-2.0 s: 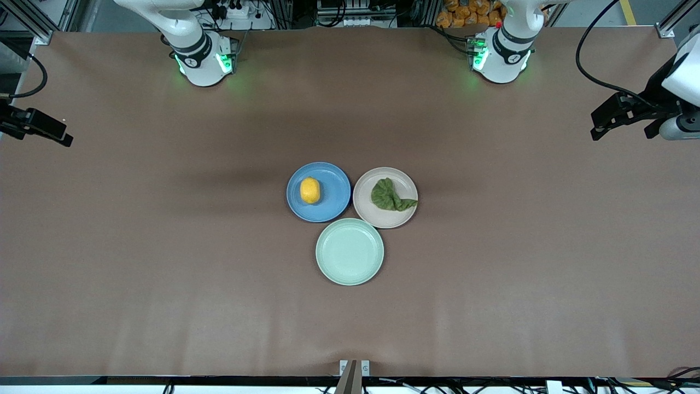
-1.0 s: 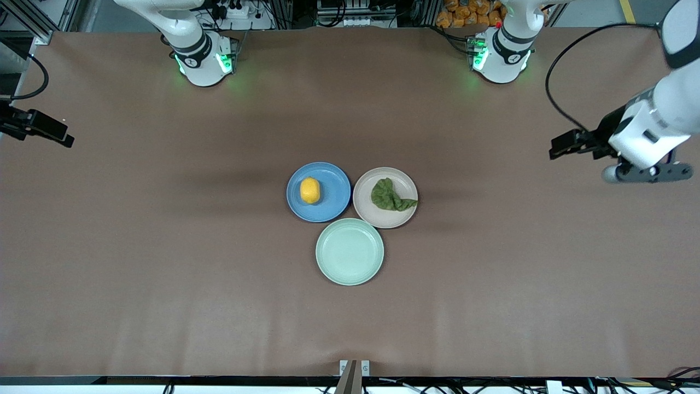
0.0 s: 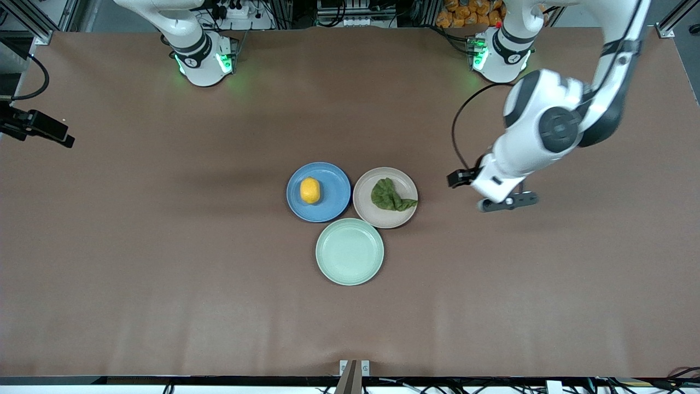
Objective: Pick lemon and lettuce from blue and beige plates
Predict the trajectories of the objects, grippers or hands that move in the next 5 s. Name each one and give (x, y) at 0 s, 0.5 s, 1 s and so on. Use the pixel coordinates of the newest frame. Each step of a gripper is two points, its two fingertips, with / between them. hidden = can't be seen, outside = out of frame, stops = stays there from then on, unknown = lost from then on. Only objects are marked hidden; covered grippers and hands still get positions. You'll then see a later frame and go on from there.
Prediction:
green lettuce leaf: (390, 196) (390, 196) (390, 196) (390, 196) (391, 196) (394, 197) (396, 198) (437, 203) (494, 210) (537, 216) (528, 219)
robot's left gripper: (454, 185)/(486, 180) (416, 192)/(445, 184) (394, 201)/(421, 190) (387, 202)/(411, 192) (383, 200)/(402, 191) (386, 200)/(392, 197) (389, 204)/(390, 203) (439, 212)/(440, 211) (518, 221)/(519, 221) (534, 222)/(535, 222) (521, 228)/(538, 223)
robot's right gripper: (28, 137)/(71, 143) (29, 137)/(71, 143) (48, 148)/(91, 152) (83, 178)/(126, 179) (107, 190)/(147, 190) (155, 201)/(192, 200) (215, 203)/(248, 205) (264, 200)/(295, 202) (281, 188)/(310, 191) (293, 189)/(320, 194) (297, 187)/(324, 191)

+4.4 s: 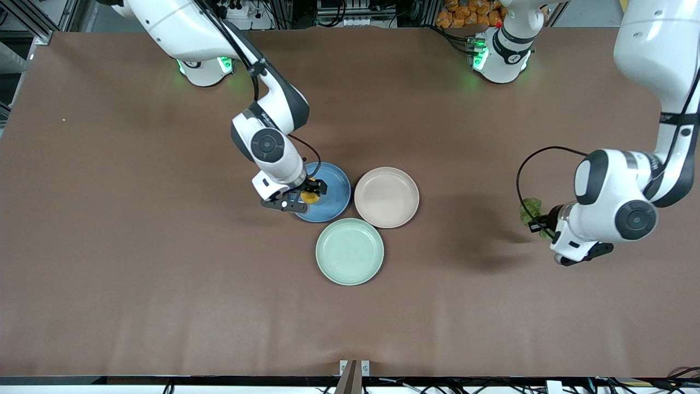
yellow lemon: (310, 190) (310, 190) (310, 190) (308, 191) (295, 196) (257, 206) (206, 215) (181, 219) stops
green lettuce leaf: (539, 216) (530, 218) (520, 221) (514, 223) stops
robot's left gripper: (538, 221)/(539, 221) (522, 225)/(534, 222) (532, 230)/(564, 220) (557, 204)/(596, 193) (574, 172)/(617, 162) (591, 161)/(637, 156) (606, 147)/(653, 143) (604, 144)/(650, 141) (598, 145)/(643, 142) stops
robot's right gripper: (290, 189)/(318, 193) (297, 187)/(325, 191) (302, 189)/(320, 192) (301, 189)/(319, 192) (288, 193)/(307, 195) (249, 206)/(268, 206) (190, 216)/(210, 214) (159, 220)/(179, 217) (165, 220)/(184, 217) (176, 219)/(194, 218) (171, 219)/(199, 217)

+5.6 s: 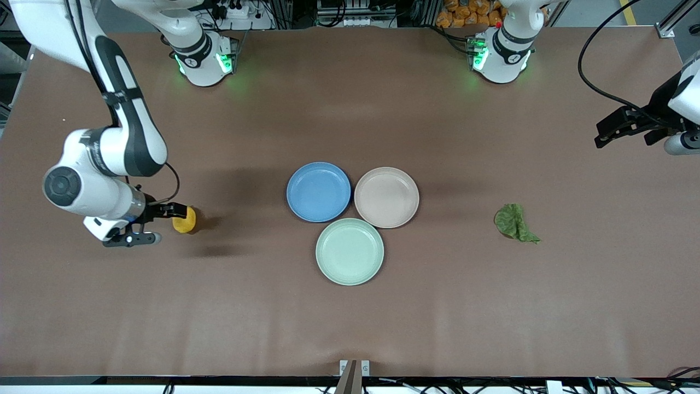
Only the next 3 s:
robot's right gripper: (153, 218)/(183, 215) (128, 208)/(161, 205) (99, 186)/(135, 184) (75, 164)/(113, 162) (67, 158)/(106, 156) (49, 150)/(89, 154) (36, 146)/(78, 151)

